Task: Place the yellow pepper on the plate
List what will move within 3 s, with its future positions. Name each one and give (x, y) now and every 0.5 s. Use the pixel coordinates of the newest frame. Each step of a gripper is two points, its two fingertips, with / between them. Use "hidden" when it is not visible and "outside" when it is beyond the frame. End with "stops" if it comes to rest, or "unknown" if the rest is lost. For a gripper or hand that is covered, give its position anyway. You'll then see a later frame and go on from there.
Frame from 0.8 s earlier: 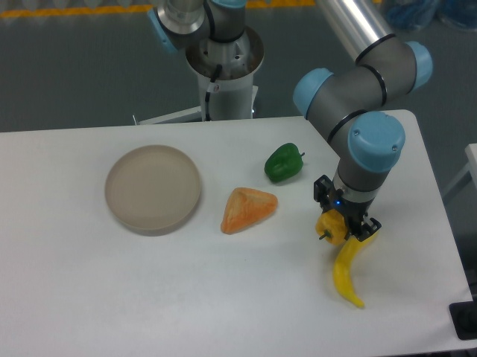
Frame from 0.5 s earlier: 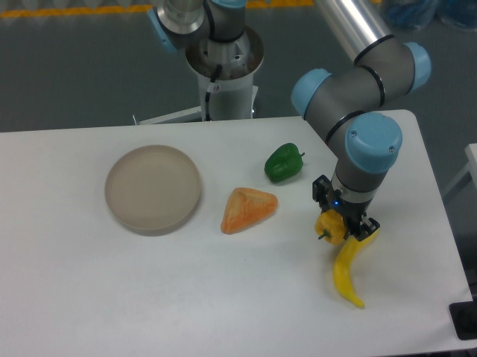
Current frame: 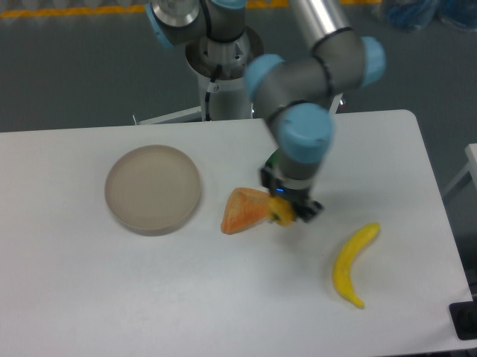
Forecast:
yellow pepper: (284, 208) (216, 195) (160, 185) (150, 187) stops
gripper: (285, 211)/(277, 205) (203, 196)/(196, 190) (163, 194)/(146, 178) (152, 194)/(125, 168) (234, 210)/(201, 186) (320, 239)/(287, 210) (338, 249)/(306, 219)

